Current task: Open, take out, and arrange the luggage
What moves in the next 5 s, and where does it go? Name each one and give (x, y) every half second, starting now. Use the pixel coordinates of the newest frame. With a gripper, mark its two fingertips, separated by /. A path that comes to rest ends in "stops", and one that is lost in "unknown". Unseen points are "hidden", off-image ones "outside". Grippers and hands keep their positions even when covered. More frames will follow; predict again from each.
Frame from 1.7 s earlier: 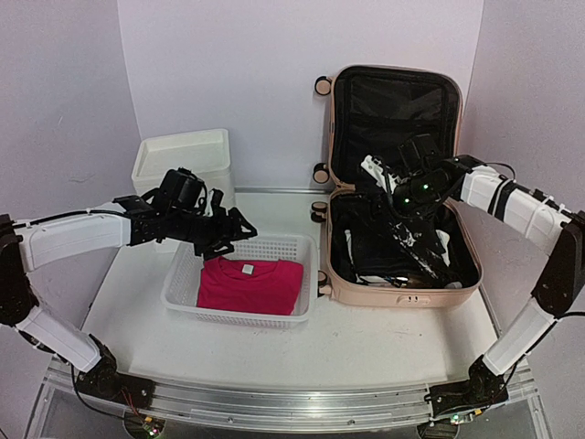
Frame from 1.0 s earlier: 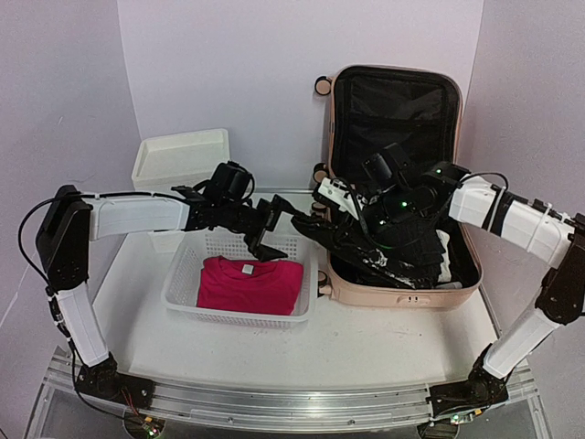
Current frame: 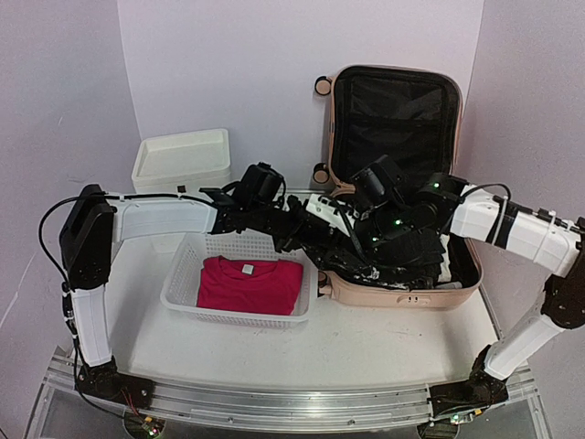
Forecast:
black and white patterned garment: (354, 259) (317, 264) (284, 268) (263, 268) (256, 268) (250, 268) (245, 266) (240, 267) stops
robot's left gripper: (321, 240)/(325, 236) (288, 237)/(292, 235) (244, 251)/(248, 250) (230, 251)/(234, 252) (223, 254)/(226, 256) (220, 247)/(223, 250) (216, 248)/(221, 252) (177, 209)/(201, 221) (214, 268)/(236, 275) (259, 284)/(276, 286) (294, 299)/(308, 297)
robot's right gripper: (324, 260)/(332, 241) (348, 227)/(376, 196) (347, 231)/(376, 201) (348, 233)/(377, 203) (349, 239)/(377, 208) (323, 251)/(355, 229) (319, 250)/(353, 232) (304, 257)/(337, 240) (304, 262)/(335, 247) (353, 239)/(377, 234) (353, 245)/(369, 242)

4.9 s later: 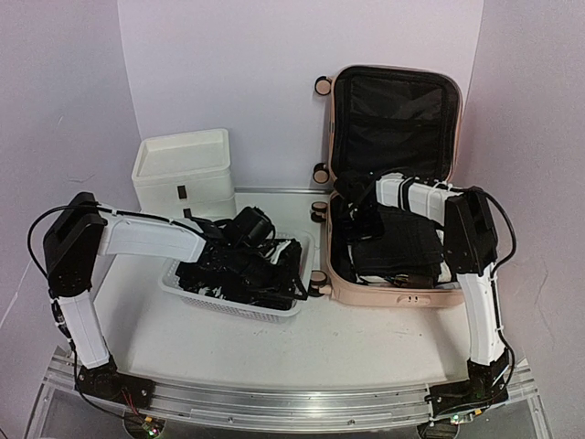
folded dark jeans: (397, 246) (397, 246) (398, 246) (399, 246) (399, 246) (401, 245) (403, 244) (403, 243) (404, 242) (400, 242) (364, 245)
robot's left gripper: (292, 299)/(306, 297) (312, 286)/(326, 283) (307, 283)/(322, 280) (300, 271)/(316, 269) (298, 275)/(314, 272) (294, 270)/(310, 267) (293, 271)/(310, 269) (292, 271)/(308, 269) (292, 271)/(308, 269) (278, 261)/(295, 258) (246, 248)/(264, 244)
robot's right gripper: (353, 245)/(369, 242) (349, 251)/(370, 245) (358, 250)/(366, 246) (359, 243)/(369, 240) (355, 245)/(369, 241) (362, 246)/(364, 245) (367, 236)/(369, 236) (366, 236)/(370, 236) (367, 236)/(369, 236) (365, 231)/(367, 232) (341, 233)/(343, 233)

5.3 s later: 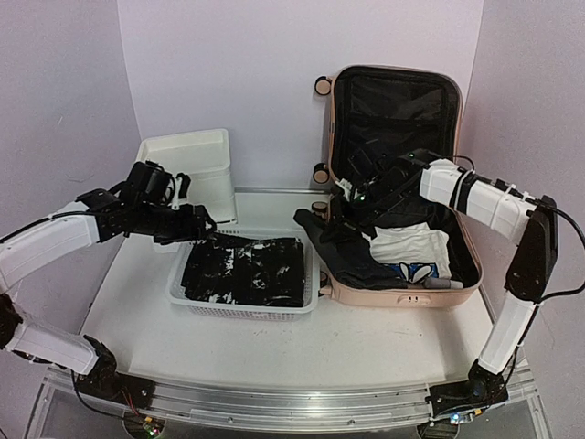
folded dark jeans: (349, 251) (325, 257) (283, 266) (262, 268) (256, 267) (252, 266) stops
robot's left gripper: (188, 232)/(214, 227) (160, 269)/(184, 263) (173, 280)/(187, 276) (174, 282)/(185, 279) (174, 282)/(184, 280) (173, 282)/(185, 278) (164, 268)/(183, 262) (201, 240)/(221, 237) (226, 241)/(246, 239) (226, 234)/(247, 232) (221, 214)/(247, 217)
robot's right gripper: (321, 242)/(323, 243) (287, 247)/(289, 248) (241, 254)/(243, 255) (217, 260)/(219, 260) (214, 259)/(215, 260) (200, 255)/(213, 261) (217, 244)/(249, 245) (331, 243)/(363, 241) (357, 244)/(386, 241) (362, 257)/(393, 250) (349, 252)/(378, 249)

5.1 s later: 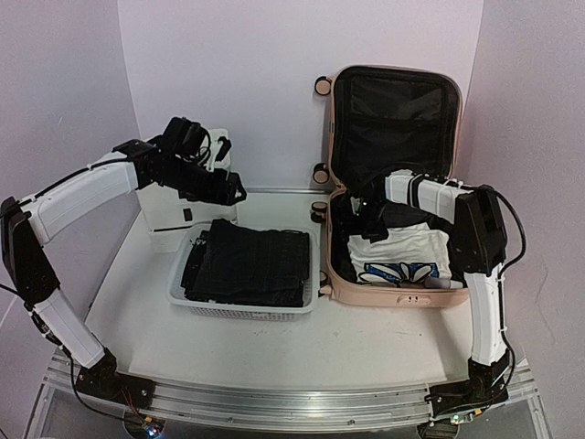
robot's left gripper: (217, 195)/(244, 197) (209, 190)/(235, 197) (208, 187)/(234, 194) (208, 185)/(234, 192) (208, 183)/(235, 190) stops
robot's right gripper: (344, 243)/(371, 242) (347, 241)/(369, 239) (349, 246)/(368, 244) (364, 246)/(366, 246) (356, 243)/(368, 246) (355, 242)/(371, 242) (357, 247)/(372, 244) (365, 246)/(369, 245) (369, 237)/(373, 237) (367, 231)/(371, 232) (375, 219)/(377, 221)

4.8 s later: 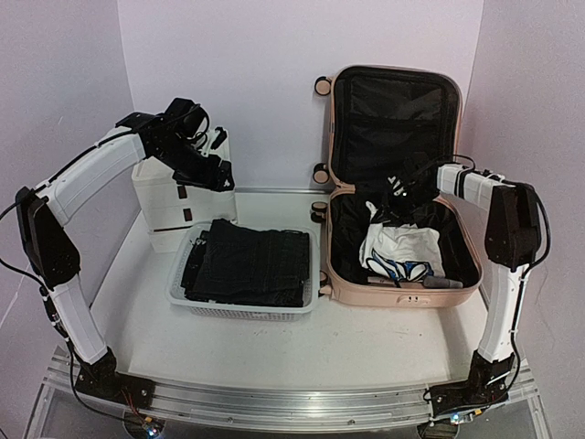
white shirt with blue flower print: (400, 250) (389, 243) (356, 249) (319, 260) (287, 271) (260, 271) (248, 270) (246, 267) (244, 264) stops
robot's left gripper: (206, 183)/(232, 188) (204, 184)/(231, 187) (181, 196)/(210, 194) (161, 211)/(189, 211) (144, 216)/(170, 217) (138, 218)/(164, 220) (138, 223)/(164, 225) (138, 223)/(164, 225) (142, 226)/(168, 227) (159, 230)/(186, 230) (200, 242)/(218, 239)
robot's right gripper: (372, 223)/(376, 225) (367, 211)/(370, 214) (320, 213)/(322, 217) (271, 238)/(274, 241) (236, 257)/(240, 260) (225, 248)/(229, 251) (217, 245)/(221, 248) (209, 239)/(212, 243) (198, 235)/(220, 246) (219, 227)/(255, 228) (279, 251)/(306, 253)

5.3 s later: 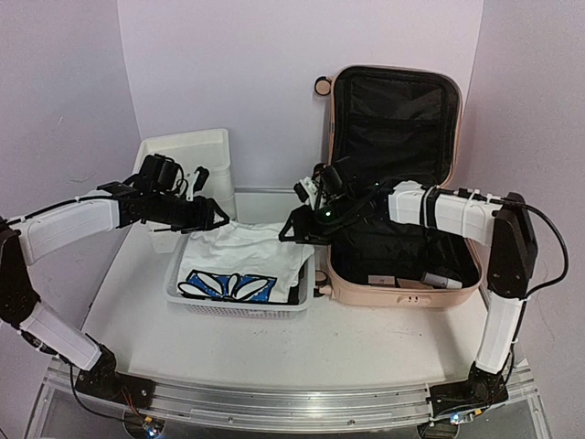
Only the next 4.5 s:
folded dark jeans: (246, 265) (246, 265) (242, 266) (238, 267) (229, 269) (216, 273) (173, 281) (149, 293) (145, 296) (145, 296)
white shirt with blue flower print: (242, 262) (241, 262) (237, 263) (233, 264) (224, 266) (210, 270) (168, 278) (142, 289) (138, 292) (138, 292)
white plastic basket: (240, 272) (240, 272) (236, 273) (232, 274) (223, 276) (210, 280) (167, 287) (142, 297) (138, 300) (138, 300)
robot's left gripper: (211, 223)/(227, 221) (196, 238)/(219, 239) (158, 229)/(187, 231) (160, 267)/(177, 268) (145, 284)/(158, 282) (102, 277)/(131, 270) (87, 234)/(115, 221) (121, 204)/(147, 195) (163, 159)/(188, 158) (231, 161)/(252, 159)
robot's right gripper: (281, 238)/(296, 241) (270, 255)/(286, 257) (290, 249)/(319, 246) (298, 255)/(328, 250) (287, 243)/(308, 244) (266, 259)/(282, 261) (225, 273)/(235, 275) (186, 297)/(212, 299) (264, 260)/(297, 249) (283, 283)/(316, 267)

